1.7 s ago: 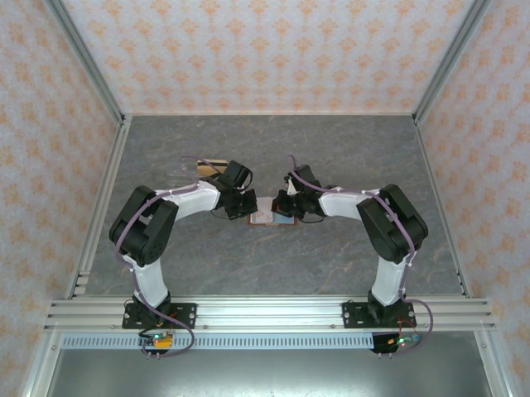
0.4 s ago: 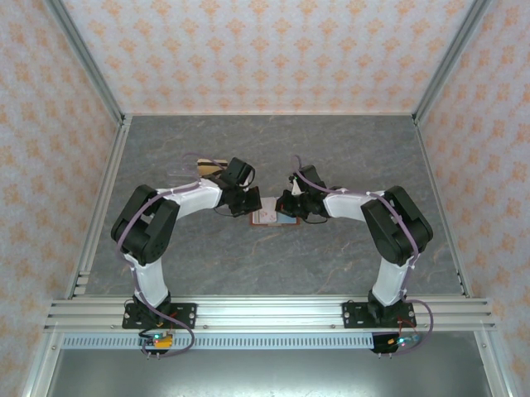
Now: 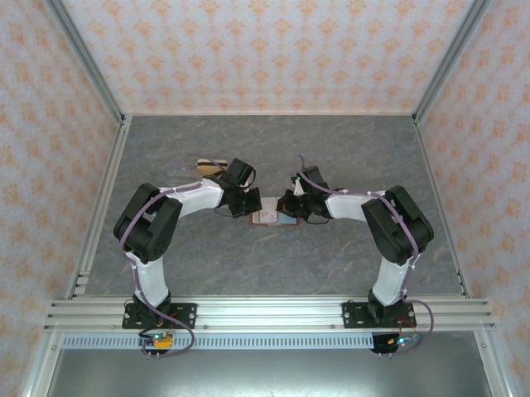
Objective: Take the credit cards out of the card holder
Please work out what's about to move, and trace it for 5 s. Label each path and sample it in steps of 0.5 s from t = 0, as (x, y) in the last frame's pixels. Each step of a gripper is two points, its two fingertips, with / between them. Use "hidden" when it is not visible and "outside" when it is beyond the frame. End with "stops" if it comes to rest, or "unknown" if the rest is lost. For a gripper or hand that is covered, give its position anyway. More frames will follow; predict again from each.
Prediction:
pale pink patterned card: (268, 210) (269, 210) (271, 210) (271, 210) (270, 209) (271, 205) (274, 198) (269, 185) (259, 168) (254, 159) (249, 157)
robot's left gripper: (259, 209)/(259, 209) (258, 209)/(258, 209) (258, 209)/(258, 209) (259, 206)/(259, 206) (260, 209)/(260, 209) (260, 209)/(260, 209) (253, 205)/(262, 201) (243, 182)/(257, 170) (251, 166)/(257, 158) (251, 155)/(251, 155) (248, 153)/(248, 153)
robot's right gripper: (277, 209)/(277, 209) (278, 209)/(278, 209) (280, 210)/(280, 210) (280, 210)/(280, 210) (277, 207)/(280, 209) (277, 207)/(277, 207) (285, 200)/(285, 200) (265, 167)/(265, 167) (262, 160)/(262, 160) (261, 157)/(263, 159) (258, 158)/(258, 160)

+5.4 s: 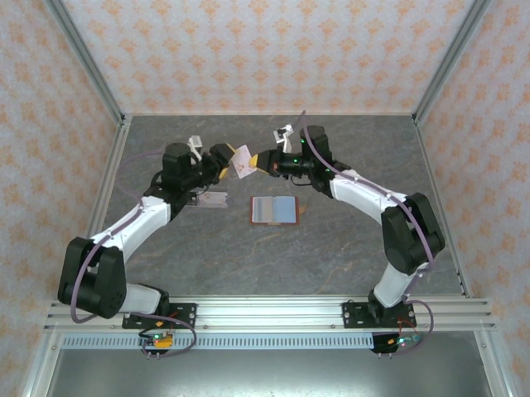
pale pink patterned card: (243, 161) (231, 173) (220, 186) (211, 195) (212, 195) (212, 195) (213, 195) (213, 196) (213, 197) (213, 198) hidden
robot's left gripper: (228, 164)/(234, 151) (165, 197)/(182, 175) (155, 212)/(177, 191) (155, 213)/(177, 192) (156, 213)/(179, 192) (157, 213)/(179, 193) (157, 213)/(180, 193) (158, 213)/(181, 192) (162, 212)/(184, 192) (176, 212)/(199, 195) (204, 212)/(227, 199)
robot's right gripper: (251, 163)/(251, 163) (231, 182)/(231, 182) (216, 187)/(216, 187) (218, 190)/(218, 190) (220, 193)/(220, 193) (218, 190)/(218, 190) (218, 189)/(218, 188) (218, 193)/(219, 188) (226, 183)/(235, 174) (267, 195)/(283, 191) (270, 207)/(284, 203)

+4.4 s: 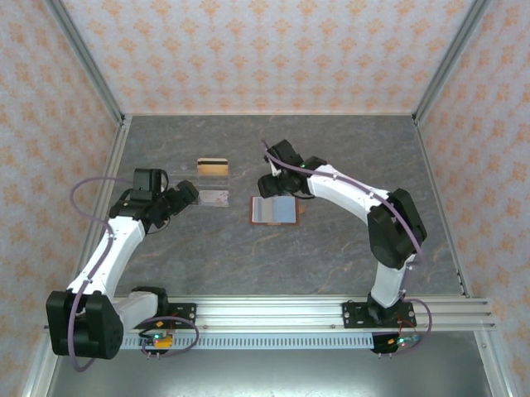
robot's left gripper: (170, 212)/(192, 194) (197, 213)/(221, 199) (232, 218)/(249, 210) (252, 212)/(260, 207) (260, 211)/(265, 208) (269, 206)/(273, 202) (284, 208)/(295, 201) (277, 210)/(293, 202) (235, 208)/(253, 196) (232, 210)/(252, 198) (238, 210)/(250, 202)
robot's right gripper: (264, 188)/(281, 184) (269, 205)/(284, 202) (274, 206)/(284, 204) (276, 206)/(284, 204) (276, 206)/(284, 204) (281, 196)/(294, 195) (307, 181)/(321, 184) (301, 179)/(315, 182) (267, 191)/(281, 189) (269, 205)/(281, 202) (271, 206)/(279, 204)

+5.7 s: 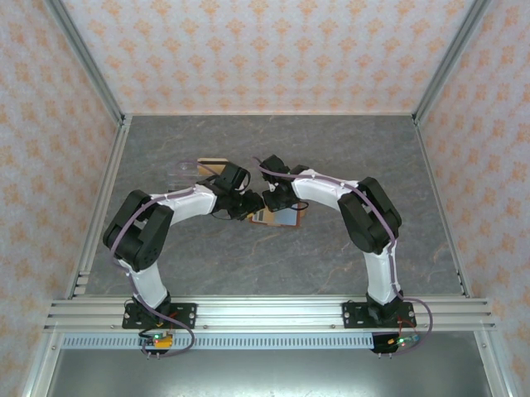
brown card holder with blue sleeves: (276, 213) (276, 213) (277, 213) (280, 213) (285, 214) (288, 214) (290, 214) stops
orange credit card: (269, 211) (270, 211) (271, 211) (274, 211) (281, 212) (287, 212) (293, 211) stops
robot's left gripper: (255, 212)/(262, 208) (255, 213)/(263, 209) (257, 214)/(264, 210) (260, 213)/(263, 211) (271, 211)/(277, 208) (291, 206)/(301, 201) (294, 205)/(304, 200) (282, 209)/(288, 206) (285, 206)/(290, 203) stops
robot's right gripper: (273, 206)/(278, 204) (273, 206)/(278, 204) (274, 206)/(279, 204) (276, 207)/(283, 205) (286, 191)/(298, 191) (307, 180)/(320, 183) (310, 179)/(321, 182) (300, 193)/(307, 194) (299, 200)/(306, 201) stops

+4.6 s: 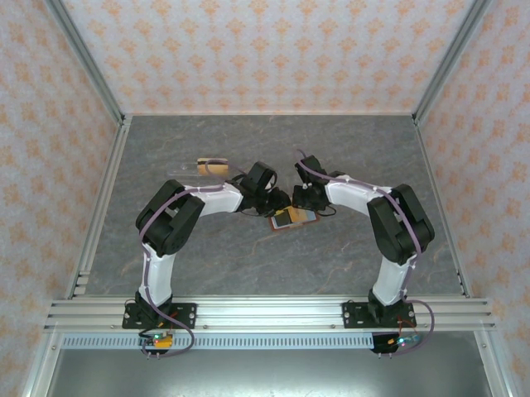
orange credit card: (296, 209) (294, 209) (289, 210) (273, 200) (259, 182) (253, 174) (247, 171) (241, 168) (232, 165) (219, 161) (211, 160)
robot's left gripper: (285, 209)/(290, 206) (288, 208)/(290, 207) (283, 207)/(283, 207) (265, 197)/(265, 197) (248, 175)/(248, 175) (244, 171)/(244, 171) (243, 170)/(243, 170) (221, 188)/(233, 175) (173, 205)/(195, 186) (164, 211)/(187, 192) (164, 212)/(187, 193)
robot's right gripper: (297, 203)/(304, 204) (298, 203)/(304, 204) (298, 203)/(304, 204) (290, 196)/(303, 199) (258, 173)/(269, 183) (254, 166)/(260, 176) (255, 169)/(258, 175) (258, 175)/(258, 175) (231, 163)/(231, 163) (217, 157)/(217, 157) (216, 160)/(216, 160)

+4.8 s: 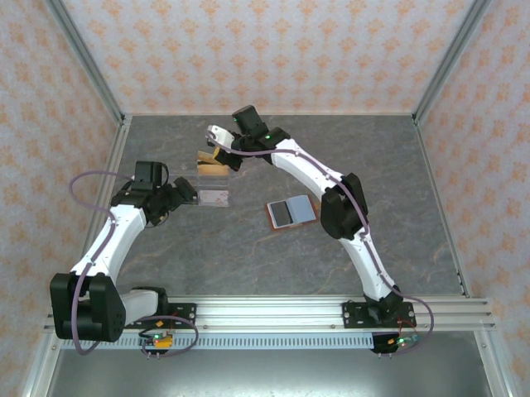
robot's left gripper: (164, 211)/(187, 192) (164, 213)/(187, 195) (164, 213)/(188, 195) (166, 213)/(190, 195) (186, 212)/(210, 197) (231, 205)/(256, 195) (244, 207)/(268, 197) (259, 210)/(276, 204) (271, 215)/(277, 212) (272, 216)/(275, 215) (272, 216)/(274, 216)
robot's right gripper: (214, 158)/(214, 158) (217, 163)/(217, 163) (216, 167)/(218, 159) (225, 158)/(237, 145) (280, 176)/(298, 174) (283, 194)/(297, 195) (292, 203)/(304, 207) (292, 206)/(303, 211) (288, 210)/(294, 213) stops

